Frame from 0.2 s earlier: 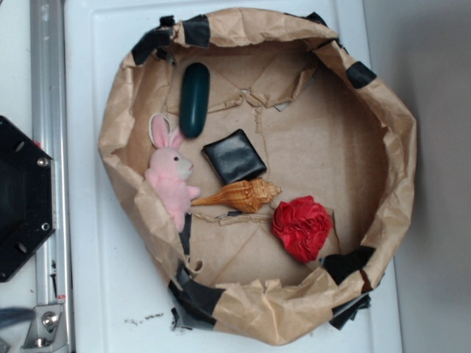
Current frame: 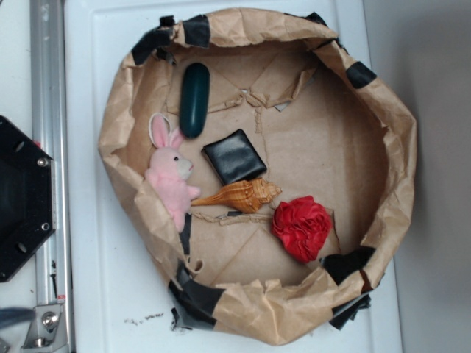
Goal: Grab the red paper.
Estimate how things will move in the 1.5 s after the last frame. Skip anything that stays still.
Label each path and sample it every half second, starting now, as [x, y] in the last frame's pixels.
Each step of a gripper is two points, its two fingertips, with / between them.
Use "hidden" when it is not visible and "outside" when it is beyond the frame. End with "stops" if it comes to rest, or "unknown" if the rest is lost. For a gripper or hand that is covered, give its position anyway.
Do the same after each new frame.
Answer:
black robot gripper: outside [165, 93]/[159, 231] [277, 126]/[249, 240] [302, 171]/[267, 265]

